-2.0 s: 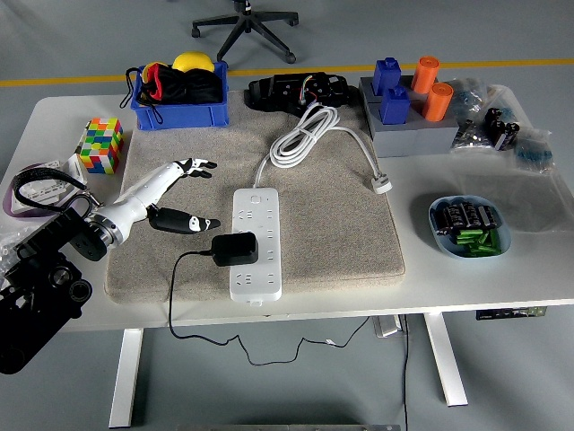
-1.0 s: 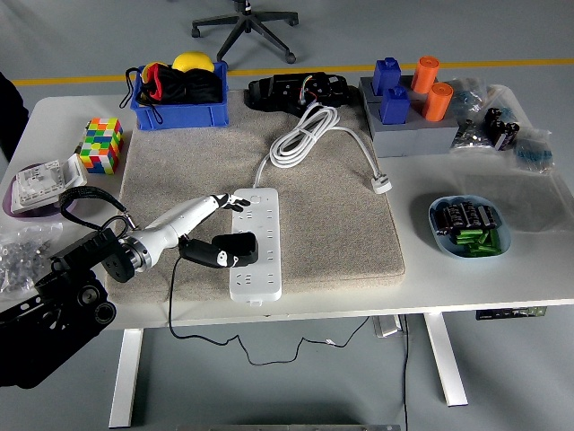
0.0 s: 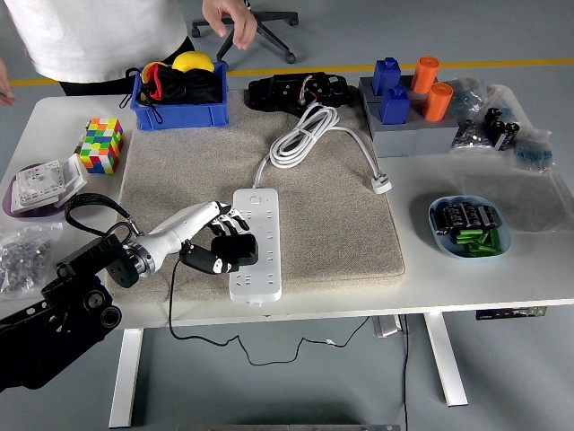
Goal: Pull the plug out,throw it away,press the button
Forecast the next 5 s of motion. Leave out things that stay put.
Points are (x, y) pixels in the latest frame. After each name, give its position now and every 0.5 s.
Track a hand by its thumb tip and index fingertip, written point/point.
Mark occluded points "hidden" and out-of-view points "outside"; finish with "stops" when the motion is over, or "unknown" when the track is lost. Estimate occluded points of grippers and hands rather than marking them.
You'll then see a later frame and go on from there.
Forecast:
black power adapter plug: (235, 250) (237, 249) (242, 243) (218, 215) (192, 219) (183, 230) (183, 230) (184, 232) (187, 234) stops
white and black robot hand: (238, 268)/(248, 228) (241, 267)/(247, 230) (247, 260)/(250, 226) (224, 233)/(223, 199) (202, 228)/(202, 189) (199, 224)/(202, 172) (233, 199)/(238, 160) (250, 192)/(263, 187) (252, 201)/(265, 198) (249, 200)/(262, 198) (246, 201)/(258, 201)
human hand with watch on the right: (222, 35)/(238, 45) (231, 180)/(242, 197) (231, 181)/(241, 198) (231, 181)/(241, 198) (242, 177)/(249, 193) (247, 173)/(254, 187) (243, 169)/(247, 190) (236, 172)/(239, 196) (237, 171)/(243, 190) (244, 163)/(253, 179) (245, 166)/(259, 191)
human hand on the left: (13, 100)/(8, 105) (86, 17)/(81, 22) (119, 16)/(115, 21) (110, 31)/(105, 36) (113, 41)/(107, 45) (114, 46)/(109, 50) (117, 48)/(113, 53) (118, 43)/(115, 50) (120, 44)/(117, 51) (120, 46)/(116, 53) (121, 49)/(118, 55)

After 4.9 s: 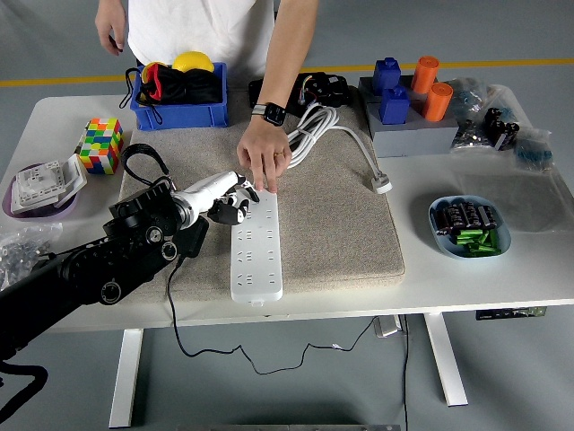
white and black robot hand: (247, 201)/(258, 201) (246, 202)/(258, 202) (247, 194)/(260, 194) (233, 154)/(245, 151) (149, 124)/(153, 103) (81, 133)/(69, 100) (42, 135)/(22, 101) (44, 146)/(26, 110) (57, 152)/(42, 118) (60, 158)/(45, 125) (69, 161)/(55, 130)
human hand with watch on the right: (245, 166)/(259, 190) (244, 167)/(258, 191) (244, 167)/(259, 191) (244, 167)/(258, 190) (241, 147)/(257, 166) (231, 69)/(250, 71) outside outside outside outside outside

